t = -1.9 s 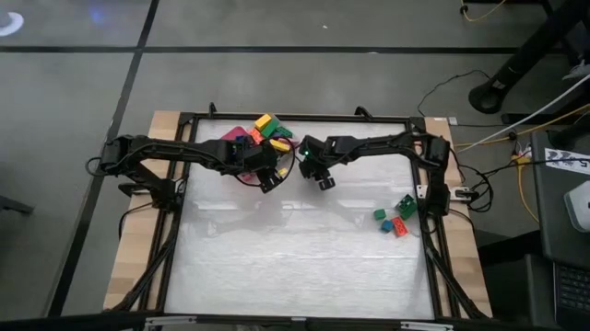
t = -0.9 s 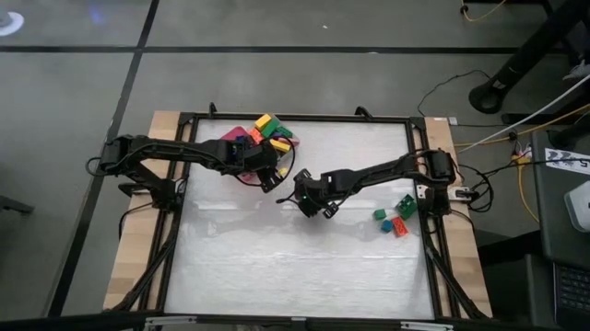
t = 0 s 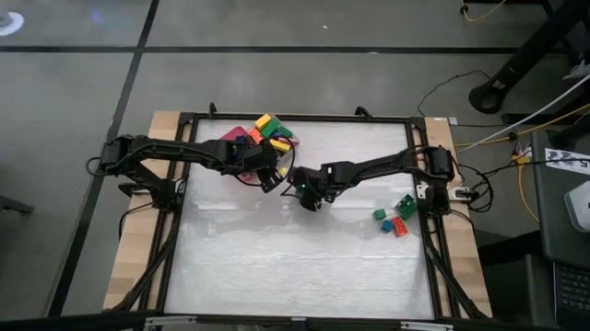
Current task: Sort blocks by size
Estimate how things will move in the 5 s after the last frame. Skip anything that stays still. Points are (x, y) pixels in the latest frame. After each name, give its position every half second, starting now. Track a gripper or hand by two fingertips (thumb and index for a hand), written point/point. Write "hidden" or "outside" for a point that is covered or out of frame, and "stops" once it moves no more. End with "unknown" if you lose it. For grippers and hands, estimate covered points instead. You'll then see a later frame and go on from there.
human hand: outside outside outside outside outside outside outside (304, 313)/(288, 314) (312, 328)/(292, 324) outside outside
robot's left gripper: (268, 158)/(273, 167) (268, 158)/(273, 167) (268, 158)/(273, 167) (268, 158)/(273, 167) (259, 153)/(265, 162) (248, 143)/(255, 152) stops
robot's right gripper: (306, 190)/(298, 186) (305, 187)/(297, 183) (306, 188)/(300, 183) (304, 189)/(301, 185) (287, 177)/(284, 173) (274, 144)/(272, 139) (273, 139)/(272, 134) (275, 137)/(274, 132) (278, 124)/(278, 120) (305, 152)/(304, 147) (340, 192)/(340, 187)

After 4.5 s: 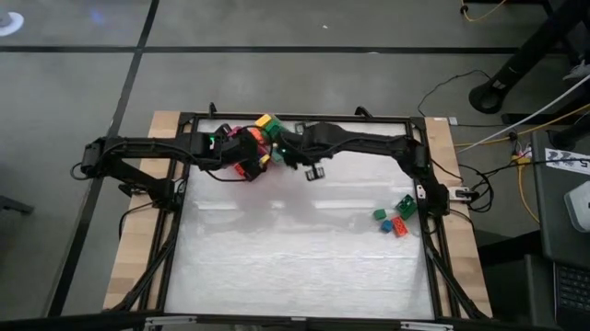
robot's right gripper: (305, 152)/(304, 147) (340, 192)/(340, 187) (376, 211)/(377, 206) (385, 219)/(385, 214) (381, 205)/(382, 200) (385, 214)/(385, 208) (377, 220)/(377, 214) (376, 219)/(375, 213) (375, 218)/(375, 213) (375, 217)/(375, 211) (369, 219)/(370, 210)

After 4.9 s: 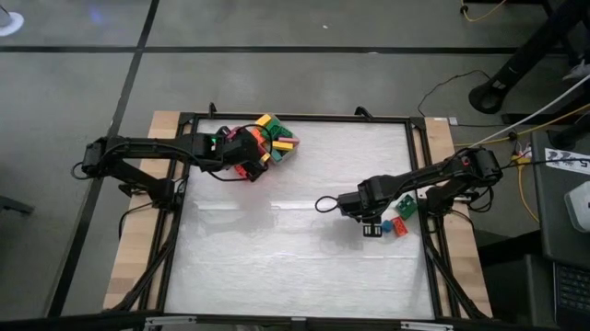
robot's left gripper: (248, 145)/(256, 153) (248, 145)/(256, 153) (248, 145)/(256, 153) (250, 145)/(256, 155) (270, 156)/(272, 168) (288, 162)/(288, 174) (295, 164)/(295, 176) (295, 163)/(295, 175) (296, 159)/(295, 168) (294, 159)/(294, 167) (256, 145)/(257, 153)
robot's right gripper: (370, 218)/(370, 211) (376, 223)/(376, 209) (373, 223)/(373, 214) (328, 217)/(327, 210) (295, 183)/(295, 174) (291, 180)/(289, 173) (290, 178)/(287, 170) (289, 174)/(286, 166) (288, 171)/(286, 163) (288, 169)/(286, 157) (316, 161)/(316, 152)

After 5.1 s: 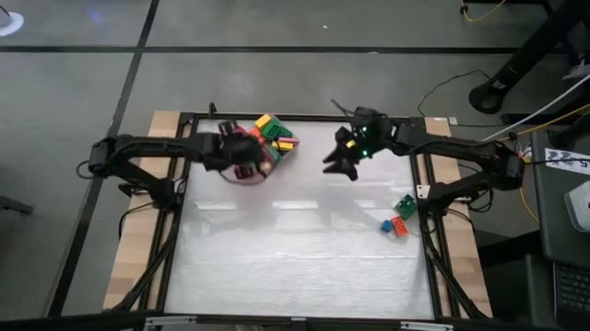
small blue block: (387, 225) (387, 225) hidden hidden hidden hidden hidden (322, 207) (307, 181) (305, 176) (305, 176)
robot's left gripper: (246, 140)/(248, 148) (232, 141)/(238, 150) (232, 141)/(240, 149) (235, 140)/(243, 148) (235, 140)/(243, 148) (235, 140)/(243, 148) (238, 137)/(247, 145) (270, 143)/(275, 155) (293, 169)/(293, 183) (299, 168)/(301, 182) (308, 169)/(309, 182)
robot's right gripper: (322, 169)/(322, 160) (342, 209)/(342, 199) (372, 230)/(376, 218) (386, 229)/(391, 217) (383, 231)/(389, 220) (384, 231)/(390, 220) (372, 230)/(376, 224) (315, 211)/(316, 204) (303, 184)/(303, 179) (302, 178)/(300, 173) (302, 178)/(300, 172)

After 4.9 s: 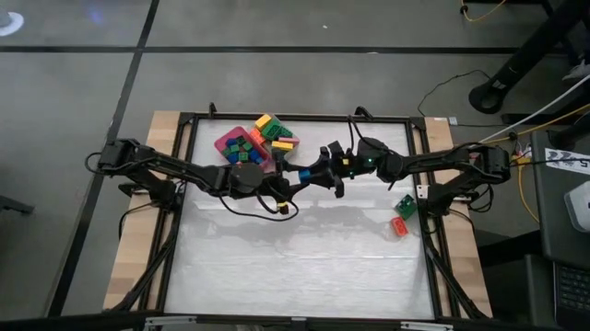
red rectangular block: (399, 226) (399, 226) (399, 226) (399, 226) (399, 226) (399, 226) (399, 226) (399, 226) (399, 226) (388, 222) (343, 200)
robot's left gripper: (308, 169)/(309, 182) (308, 171)/(308, 179) (297, 166)/(298, 173) (251, 146)/(254, 153) (244, 144)/(250, 153) (243, 143)/(250, 151) (243, 143)/(250, 151) (243, 143)/(250, 151) (243, 143)/(250, 151) (250, 143)/(257, 151) (290, 165)/(296, 172)
robot's right gripper: (302, 178)/(300, 172) (302, 177)/(300, 170) (308, 170)/(307, 161) (333, 195)/(335, 188) (349, 228)/(352, 221) (379, 235)/(387, 228) (392, 226)/(402, 221) (396, 228)/(405, 222) (395, 230)/(404, 225) (385, 228)/(391, 224) (339, 207)/(344, 201)

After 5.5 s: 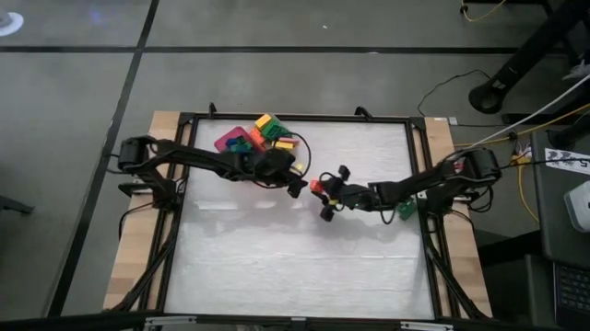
red rectangular block: (316, 186) (310, 186) (308, 184) (308, 184) (303, 179) (284, 159) (272, 149) (261, 139) stops
robot's left gripper: (300, 178)/(306, 184) (305, 180)/(312, 185) (303, 183)/(309, 188) (303, 183)/(308, 187) (304, 183)/(306, 186) (277, 153)/(280, 155) (257, 139)/(261, 141) (255, 138)/(258, 142) (261, 139)/(263, 143) stops
robot's right gripper: (313, 192)/(317, 184) (305, 190)/(309, 182) (303, 189)/(307, 181) (300, 192)/(304, 184) (300, 195)/(305, 182) (332, 206)/(334, 192) (355, 212)/(358, 199) stops

